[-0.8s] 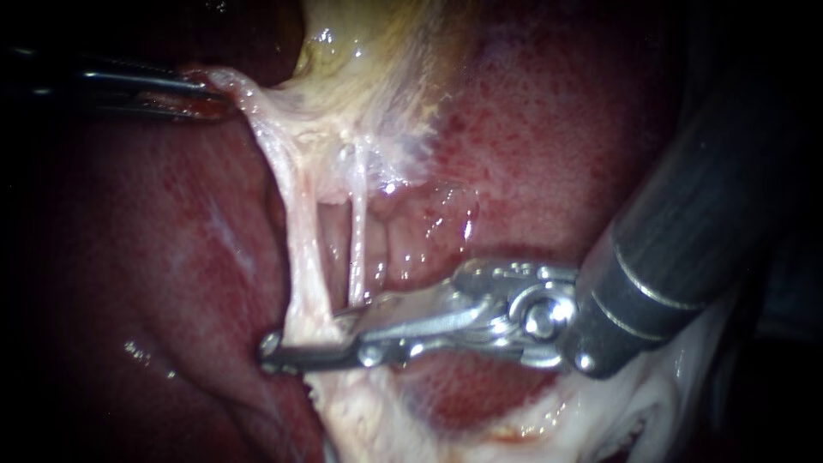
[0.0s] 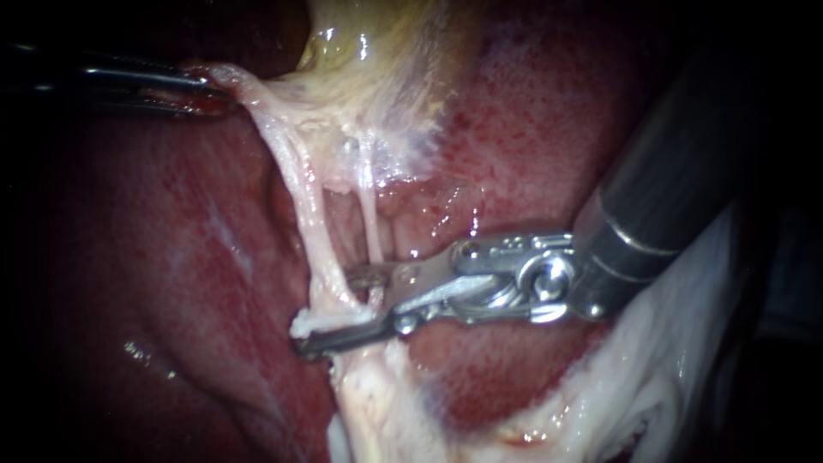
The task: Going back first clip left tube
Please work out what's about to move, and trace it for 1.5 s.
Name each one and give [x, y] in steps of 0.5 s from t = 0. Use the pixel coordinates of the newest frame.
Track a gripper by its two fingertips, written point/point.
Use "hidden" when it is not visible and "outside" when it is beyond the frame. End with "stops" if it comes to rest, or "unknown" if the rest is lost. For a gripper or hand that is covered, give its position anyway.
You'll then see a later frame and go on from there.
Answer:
white surgical clip: [333, 319] [334, 318] [339, 326] [352, 334]
gallbladder with duct and artery: [356, 126] [355, 126] [361, 130] [372, 136]
left gripper: [228, 85]/[224, 105] [228, 85]/[224, 105] [243, 94]/[238, 115] [266, 108]/[260, 129]
right gripper: [345, 277]/[297, 349] [401, 257]/[396, 338] [495, 246]/[498, 333] [509, 230]/[513, 318]

